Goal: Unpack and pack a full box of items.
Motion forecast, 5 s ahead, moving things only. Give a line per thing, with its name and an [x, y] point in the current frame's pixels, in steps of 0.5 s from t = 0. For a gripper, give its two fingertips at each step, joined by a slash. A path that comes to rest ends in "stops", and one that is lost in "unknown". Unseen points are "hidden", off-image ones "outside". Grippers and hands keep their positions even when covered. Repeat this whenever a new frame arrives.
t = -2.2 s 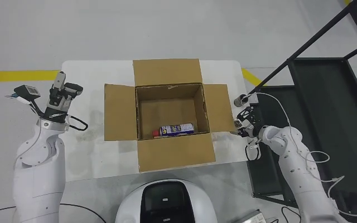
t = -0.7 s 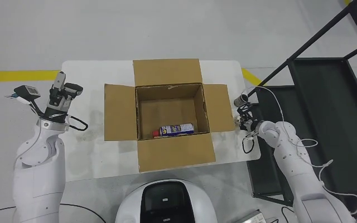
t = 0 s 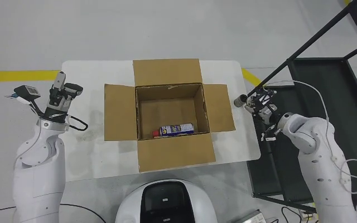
round metal flange: [250, 104] [230, 103] [210, 103] [199, 107] [190, 113] [185, 116] stops
robot's right gripper: [244, 107]/[251, 101] [205, 107]/[210, 98] [201, 110]/[205, 101] [183, 113]/[185, 103] [180, 118]/[182, 110] [181, 120]/[183, 111] [175, 122]/[182, 96] [202, 120]/[212, 91] [222, 116]/[238, 92] [226, 109]/[246, 90] [236, 107]/[258, 97]

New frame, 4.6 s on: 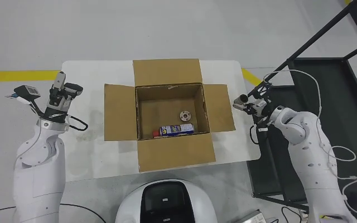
grey metal pipe piece: [241, 100] [241, 100] [241, 100] [241, 100] [240, 97] [239, 93] [236, 81] [214, 89] [190, 100] [177, 104] [170, 106]
robot's right gripper: [232, 107]/[253, 90] [234, 108]/[255, 98] [232, 105]/[254, 97] [229, 102]/[249, 97] [234, 99]/[240, 97] [234, 93]/[240, 90] [238, 80]/[245, 74] [192, 105]/[196, 95] [189, 106]/[193, 97] [174, 109]/[177, 100] [158, 117]/[160, 108]

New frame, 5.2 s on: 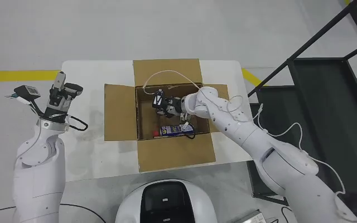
robot's left gripper: [77, 82]/[61, 74] [77, 82]/[61, 74] [77, 82]/[61, 74] [99, 95]/[89, 84] [111, 95]/[105, 84] [111, 95]/[105, 83] [123, 92]/[117, 82] [146, 96]/[146, 87] [148, 98]/[150, 90] [143, 95]/[144, 88] [134, 94]/[136, 87]
robot's right gripper: [158, 113]/[160, 105] [162, 113]/[165, 104] [156, 121]/[162, 93] [172, 145]/[169, 111] [187, 143]/[184, 111] [186, 142]/[185, 111] [220, 111]/[217, 101] [241, 100]/[236, 104] [231, 105]/[226, 110] [232, 109]/[210, 118] [192, 124]/[188, 124]

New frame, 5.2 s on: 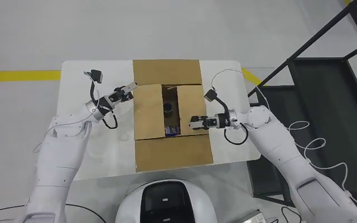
robot's left gripper: [132, 90]/[136, 84] [117, 71]/[120, 62] [115, 69]/[119, 59] [115, 70]/[124, 61] [123, 70]/[134, 59] [132, 70]/[139, 57] [137, 69]/[139, 63] [143, 87]/[146, 87] [138, 93]/[143, 95] [134, 90]/[137, 93] [119, 91]/[118, 89]
robot's right gripper: [190, 126]/[190, 123] [207, 123]/[201, 119] [221, 128]/[214, 126] [220, 129]/[217, 130] [215, 143]/[219, 146] [213, 140]/[207, 146] [214, 124]/[204, 131] [208, 113]/[203, 119] [200, 101]/[200, 108] [195, 99]/[198, 107] [194, 99]/[198, 107]

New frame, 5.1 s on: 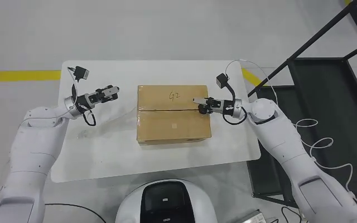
clear tape strip: [109, 122] [109, 122] [109, 122] [109, 122] [109, 122] [109, 122] [109, 122] [109, 117] [115, 110] [127, 105] [138, 103]
robot's left gripper: [119, 90]/[117, 89] [120, 91]/[119, 90] [118, 109]/[120, 107] [118, 110]/[120, 107] [122, 112]/[117, 105] [124, 128]/[110, 115] [122, 127]/[106, 113] [116, 117]/[110, 113] [121, 106]/[121, 106] [143, 104]/[143, 104] [154, 107]/[154, 107]

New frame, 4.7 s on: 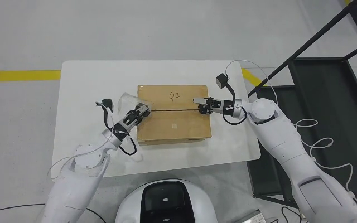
clear tape strip: [132, 103] [143, 104] [150, 106] [154, 107] [159, 108] [163, 109] [163, 110] [163, 110] [163, 110] [165, 109] [168, 109]
robot's left gripper: [147, 105]/[147, 105] [158, 109]/[158, 109] [158, 110]/[167, 107] [164, 109]/[176, 108] [173, 108]/[184, 109] [184, 107]/[195, 109] [183, 110]/[184, 114] [143, 101]/[131, 106] [90, 99]/[71, 97] [76, 102]/[55, 101] [76, 102]/[55, 101]
robot's right gripper: [194, 99]/[198, 107] [194, 99]/[198, 107] [194, 99]/[198, 107] [214, 90]/[210, 100] [231, 85]/[222, 97] [229, 86]/[222, 97] [228, 85]/[221, 97] [212, 89]/[208, 98] [178, 108]/[180, 109] [160, 104]/[169, 102] [169, 106]/[189, 99]

